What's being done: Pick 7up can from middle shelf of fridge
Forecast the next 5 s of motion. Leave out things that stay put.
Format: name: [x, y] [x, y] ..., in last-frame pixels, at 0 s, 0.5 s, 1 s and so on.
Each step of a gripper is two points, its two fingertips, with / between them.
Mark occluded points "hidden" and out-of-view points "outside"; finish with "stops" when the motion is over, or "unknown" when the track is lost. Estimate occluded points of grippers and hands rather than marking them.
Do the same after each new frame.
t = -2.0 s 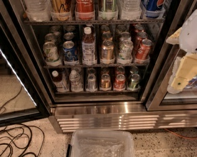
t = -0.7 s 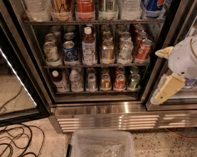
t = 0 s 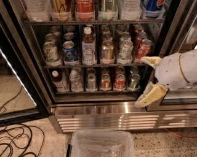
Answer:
robot gripper: [137, 105]/[142, 59] [126, 106]/[131, 62] [115, 103]/[124, 63] [107, 103]/[118, 64] [100, 106]/[113, 66] [90, 110]/[105, 67] [72, 114]/[91, 69] [59, 115]/[84, 71] [52, 112]/[79, 71] [44, 110]/[74, 70] [34, 107]/[65, 67]

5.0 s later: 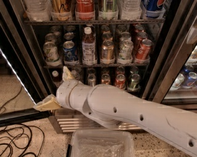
robot gripper: [34, 107]/[65, 67] [35, 107]/[65, 68] [36, 106]/[65, 70] [35, 104]/[64, 70] [31, 100]/[59, 69] [28, 95]/[55, 68] [27, 86]/[50, 66] [27, 80]/[50, 65] [26, 76]/[50, 63] [30, 71]/[50, 62] [32, 69]/[50, 61]

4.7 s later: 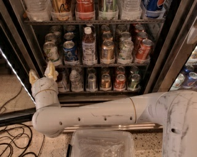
white 7up can: [52, 53] [52, 53] [52, 53] [52, 53] [52, 53] [52, 53] [52, 53] [52, 53] [51, 52] [50, 50] [48, 48]
robot gripper: [31, 70]/[50, 62] [33, 68]/[51, 61] [35, 66]/[53, 59] [38, 64]/[55, 58] [41, 62]/[58, 56] [43, 60]/[59, 55] [44, 57]/[60, 53] [44, 55]/[60, 51] [43, 55]/[59, 51] [42, 54]/[59, 48] [41, 53]/[58, 46]

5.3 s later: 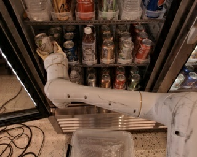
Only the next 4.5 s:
white 7up can: [45, 44] [45, 47] [43, 64] [58, 75] [72, 86] [82, 82] [93, 78] [94, 68] [96, 59] [96, 53]
robot gripper: [37, 50]/[55, 42] [37, 54]/[55, 45] [34, 72]/[54, 61] [49, 83]/[67, 71] [63, 94]/[81, 81] [74, 90]/[92, 76] [84, 86]/[103, 71] [85, 79]/[105, 61] [85, 72]/[107, 51] [86, 67]/[109, 45]

